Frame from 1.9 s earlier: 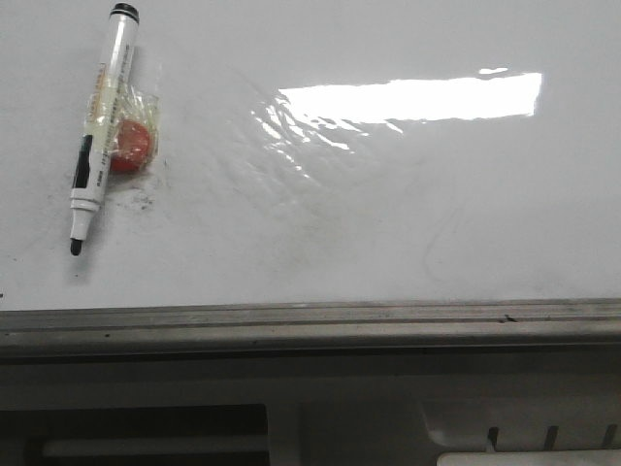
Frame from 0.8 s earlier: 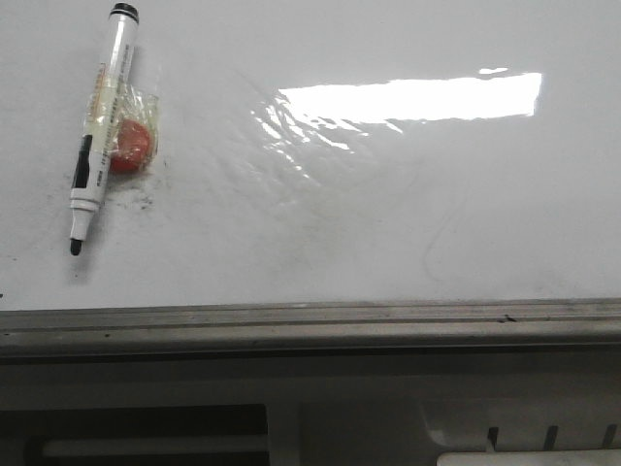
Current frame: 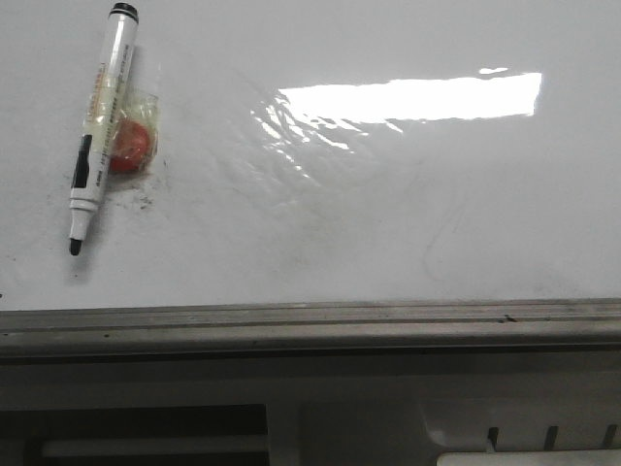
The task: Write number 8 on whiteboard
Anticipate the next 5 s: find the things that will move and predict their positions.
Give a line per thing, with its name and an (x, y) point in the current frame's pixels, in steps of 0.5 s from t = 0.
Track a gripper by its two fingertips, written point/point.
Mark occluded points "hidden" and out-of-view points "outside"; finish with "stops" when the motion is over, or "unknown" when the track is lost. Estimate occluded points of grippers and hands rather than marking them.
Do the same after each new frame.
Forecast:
white marker with taped red magnet: (103, 128) (103, 128) (103, 128) (103, 128) (103, 128) (103, 128) (103, 128) (107, 126) (128, 135) (265, 96) (308, 76)
left gripper: outside outside outside outside outside outside (125, 170)/(95, 163) (114, 173)/(90, 166) (132, 192)/(108, 181) (238, 168)/(213, 142) (267, 156)/(244, 119)

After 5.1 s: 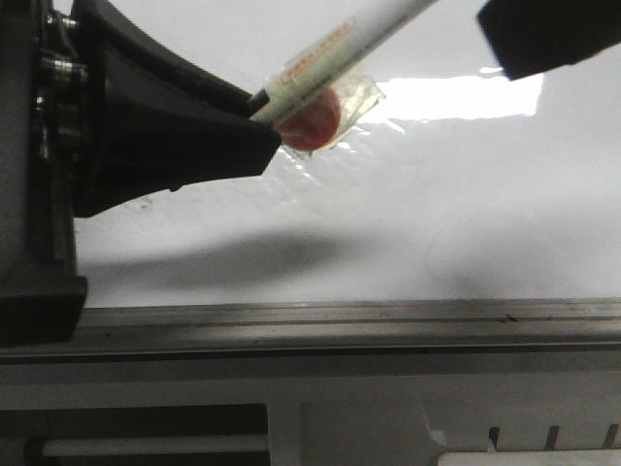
white marker with taped red magnet: (316, 72) (328, 66) (324, 82) (325, 78) (323, 34) (325, 24) (325, 84) (330, 0) (283, 0) (270, 45) (257, 88)
left gripper: (273, 153)/(250, 115) (287, 155)/(266, 108) (288, 170)/(266, 119) outside outside outside outside outside outside outside (240, 179)/(215, 142)
right gripper: (493, 49)/(553, 41) (363, 33)/(415, 31) (333, 59)/(369, 60) (339, 48)/(373, 50) (338, 24)/(371, 28) outside (338, 43)/(371, 44) outside outside outside (261, 49)/(309, 48)

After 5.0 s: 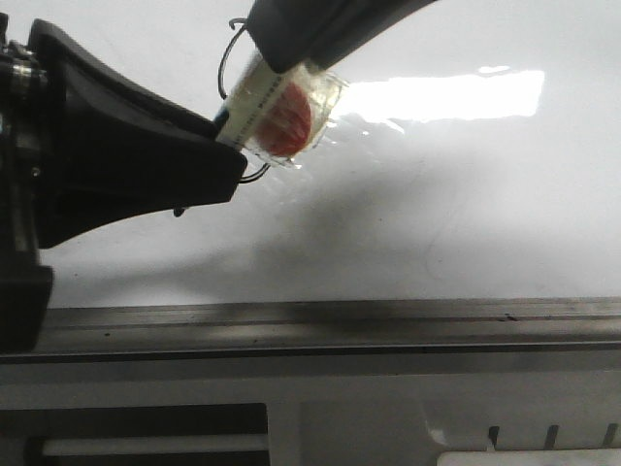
white marker with taped red magnet: (257, 88) (187, 64) (101, 102) (100, 108) (107, 113) stops
left gripper: (240, 179)/(215, 142) (195, 141)/(163, 122) (120, 172)/(54, 66) (115, 162)/(53, 80) (100, 99)/(50, 128) outside outside outside outside outside outside
right gripper: (261, 49)/(309, 48) (235, 31)/(307, 39) (234, 33)/(309, 43) (248, 30)/(313, 39) (318, 17)/(338, 21) outside outside outside outside outside outside

